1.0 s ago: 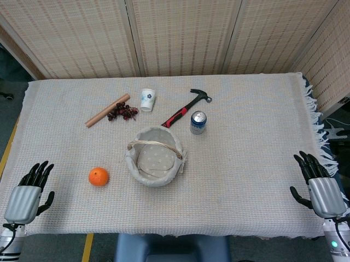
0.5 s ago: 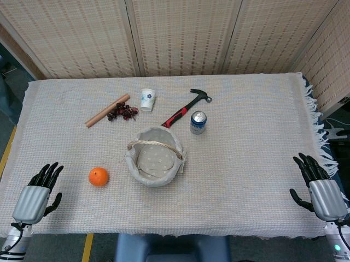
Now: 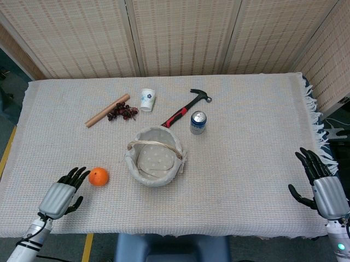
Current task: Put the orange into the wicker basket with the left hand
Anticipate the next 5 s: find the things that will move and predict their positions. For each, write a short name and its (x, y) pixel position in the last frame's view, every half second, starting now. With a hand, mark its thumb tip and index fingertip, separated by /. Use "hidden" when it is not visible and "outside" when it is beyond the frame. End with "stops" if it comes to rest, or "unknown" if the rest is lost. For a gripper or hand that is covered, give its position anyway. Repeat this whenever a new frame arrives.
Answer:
orange: (98, 176) (98, 176) (100, 177) (97, 174) (77, 158) (112, 157) (129, 158) (125, 155) (141, 164) (147, 166) (145, 166)
left robot hand: (81, 196)/(90, 171) (96, 190)/(105, 166) (103, 190)/(112, 166) (104, 181)/(107, 167) (86, 164)/(87, 153) (120, 163)/(122, 151) (136, 163)/(138, 152) (134, 161)/(136, 150) (149, 170)/(151, 158) (156, 172)/(158, 160) (154, 172)/(156, 148)

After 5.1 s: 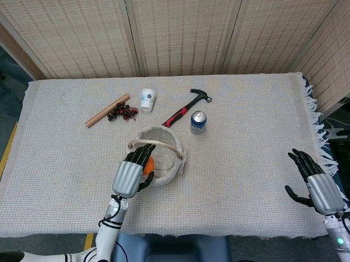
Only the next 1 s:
orange: (144, 165) (158, 163) (161, 146)
left robot hand: (153, 172)/(155, 145) (155, 177)/(157, 147) (131, 177)/(137, 147)

